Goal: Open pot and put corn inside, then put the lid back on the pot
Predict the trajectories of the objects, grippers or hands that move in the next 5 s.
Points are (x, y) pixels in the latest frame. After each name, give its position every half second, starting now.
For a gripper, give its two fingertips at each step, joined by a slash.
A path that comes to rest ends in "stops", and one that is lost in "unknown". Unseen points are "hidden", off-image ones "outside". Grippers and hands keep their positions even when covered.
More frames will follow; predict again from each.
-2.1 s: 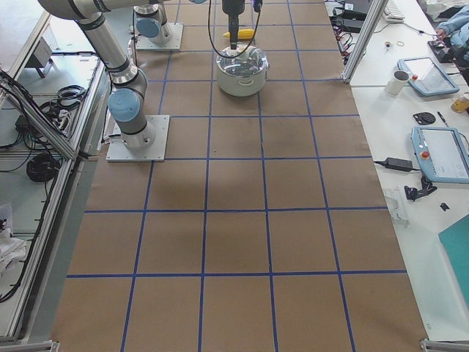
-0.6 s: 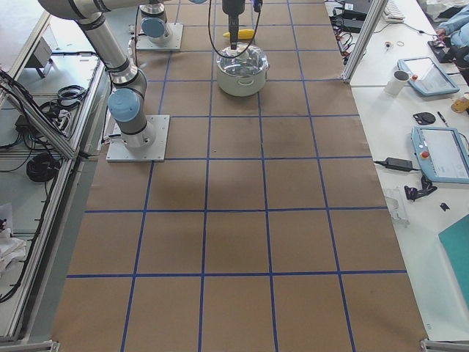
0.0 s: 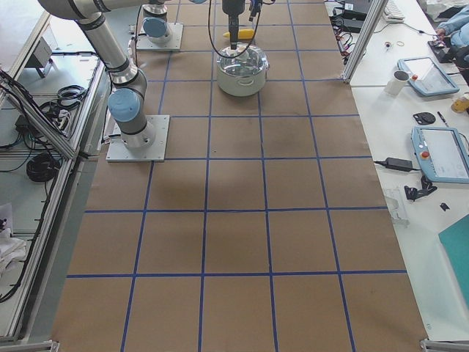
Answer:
yellow corn cob: (239, 34) (239, 34) (239, 34) (239, 34) (239, 35) (239, 35) hidden hidden hidden (245, 4) (244, 8)
robot's left gripper: (249, 17)/(249, 26) (246, 23)/(248, 32) (246, 26)/(249, 34) (245, 32)/(248, 39) (244, 35)/(247, 41) (244, 35)/(246, 39) (245, 12)/(247, 16) outside outside/(249, 3) (249, 4)/(249, 7) (249, 9)/(249, 12)
robot's right gripper: (234, 36)/(234, 50) (234, 36)/(234, 50) (234, 36)/(234, 50) (233, 36)/(234, 50) (234, 37)/(234, 51) (249, 39)/(248, 53) (252, 42)/(251, 54) (247, 47)/(246, 59) (244, 50)/(242, 61) (242, 50)/(241, 61) (242, 54)/(242, 60)

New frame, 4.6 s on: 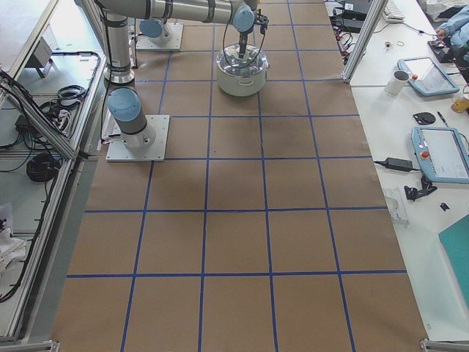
yellow corn cob: (245, 4) (243, 9) (242, 14) (241, 22) (241, 35) (242, 49) (242, 56) (243, 65) (243, 70) stops
glass pot lid: (242, 60) (243, 55) (245, 51) (244, 49) (241, 51) (238, 54) (236, 55) (236, 55) (238, 54) (241, 54) (245, 54)
robot's left gripper: (249, 6)/(249, 9) (248, 10)/(249, 13) (247, 15)/(248, 18) (247, 20)/(248, 22) (249, 34)/(251, 35) (249, 51)/(250, 52) (248, 57)/(250, 59) (248, 51)/(251, 57) (252, 35)/(253, 43) (258, 17)/(260, 25) outside/(257, 2)
robot's right gripper: (242, 52)/(241, 60) (242, 54)/(242, 60) (244, 48)/(244, 54) (244, 40)/(244, 47) (238, 43)/(238, 51) (237, 44)/(237, 51) (236, 44)/(236, 51) (236, 44)/(236, 52) (235, 44)/(236, 51) (243, 44)/(243, 50) (247, 45)/(247, 52)

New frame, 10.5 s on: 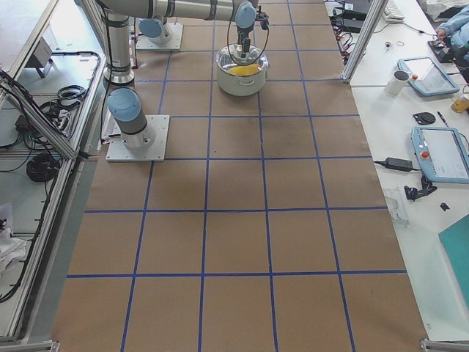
robot's right gripper: (240, 48)/(243, 60) (241, 50)/(243, 59) (248, 42)/(249, 54) (248, 40)/(247, 54) (244, 39)/(243, 54) stops

